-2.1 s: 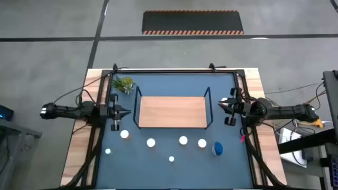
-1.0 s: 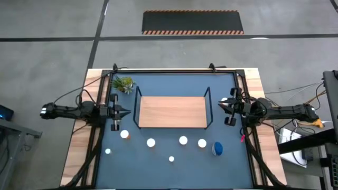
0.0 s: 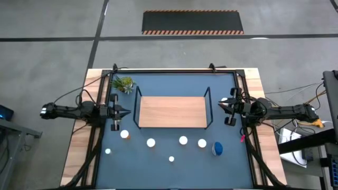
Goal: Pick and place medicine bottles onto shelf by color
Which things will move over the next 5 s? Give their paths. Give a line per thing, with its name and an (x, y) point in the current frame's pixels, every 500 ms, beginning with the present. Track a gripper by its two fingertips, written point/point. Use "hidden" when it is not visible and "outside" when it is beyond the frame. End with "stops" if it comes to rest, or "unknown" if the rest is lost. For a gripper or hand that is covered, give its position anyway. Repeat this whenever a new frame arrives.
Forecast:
robot's left gripper: (133, 113)/(133, 113) (129, 112)/(129, 112) (116, 105)/(115, 105) (118, 99)/(118, 100) (129, 96)/(129, 97) (159, 103)/(158, 104) (178, 119)/(178, 119) (185, 135)/(185, 136) (184, 141)/(184, 141) (185, 136)/(186, 145) (183, 135)/(184, 146)
robot's right gripper: (215, 104)/(215, 103) (215, 100)/(215, 99) (224, 111)/(223, 110) (228, 111)/(228, 110) (229, 112)/(229, 111) (226, 111)/(226, 110) (226, 111)/(226, 110) (226, 111)/(226, 110) (224, 112)/(224, 111) stops

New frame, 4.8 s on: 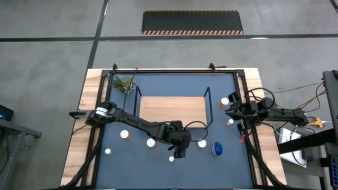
robot's left gripper: (185, 135)/(186, 146) (184, 135)/(185, 146) (183, 136)/(185, 146) (183, 138)/(184, 145) (183, 132)/(184, 139) (162, 109)/(168, 114) (158, 104)/(163, 108) (157, 104)/(163, 108) (157, 104)/(163, 108) (157, 104)/(165, 111) (162, 107)/(166, 113)

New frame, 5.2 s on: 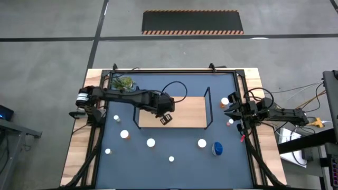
robot's left gripper: (163, 108)/(163, 109) (162, 109)/(162, 109) (158, 105)/(158, 105) (154, 100)/(154, 100) (163, 99)/(163, 99) (158, 102)/(158, 102) (153, 101)/(153, 101) (155, 100)/(155, 100) (167, 99)/(167, 99) (179, 130)/(179, 130) (172, 132)/(172, 132)

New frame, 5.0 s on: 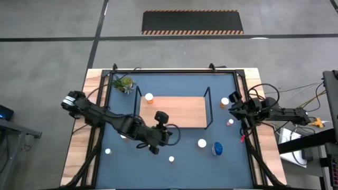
robot's left gripper: (172, 132)/(172, 132) (164, 126)/(164, 126) (157, 122)/(157, 122) (157, 120)/(157, 120) (157, 118)/(157, 118) (157, 118)/(157, 118) (157, 118)/(157, 118) (158, 117)/(158, 117) (158, 117)/(158, 117) (158, 117)/(158, 117) (157, 112)/(157, 112)
robot's right gripper: (226, 111)/(225, 110) (216, 107)/(216, 106) (210, 110)/(210, 109) (217, 128)/(217, 128) (227, 151)/(228, 150) (224, 153)/(224, 153) (222, 151)/(219, 149) (223, 151)/(213, 148) (222, 152)/(213, 150) (221, 156)/(215, 154) (213, 161)/(211, 154)

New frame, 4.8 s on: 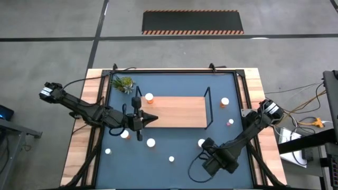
blue-lidded container: hidden hidden (184, 126) (191, 122) (192, 120) stops
robot's left gripper: (158, 117)/(158, 117) (156, 110)/(156, 110) (152, 110)/(152, 110) (148, 108)/(148, 108) (147, 108)/(147, 108) (147, 108)/(147, 108) (147, 108)/(147, 108) (147, 108)/(147, 108) (149, 110)/(149, 110) (156, 118)/(156, 118) (169, 138)/(169, 138)
robot's right gripper: (217, 160)/(213, 156) (201, 154)/(201, 147) (186, 129)/(187, 123) (187, 122)/(188, 116) (187, 121)/(188, 116) (187, 121)/(187, 115) (188, 122)/(188, 115) (186, 121)/(186, 114) (184, 123)/(183, 117) (191, 138)/(190, 134) (197, 138)/(196, 136)

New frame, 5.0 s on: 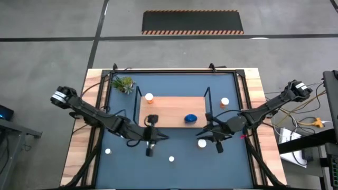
robot's left gripper: (169, 138)/(169, 138) (173, 151)/(172, 157) (173, 156)/(172, 164) (172, 156)/(171, 162) (173, 157)/(172, 161) (172, 135)/(172, 139) (170, 106)/(171, 110) (167, 104)/(169, 107) (166, 105)/(168, 108) (166, 107)/(168, 111) (166, 107)/(168, 111)
robot's right gripper: (197, 138)/(196, 136) (204, 138)/(203, 136) (206, 144)/(205, 142) stops

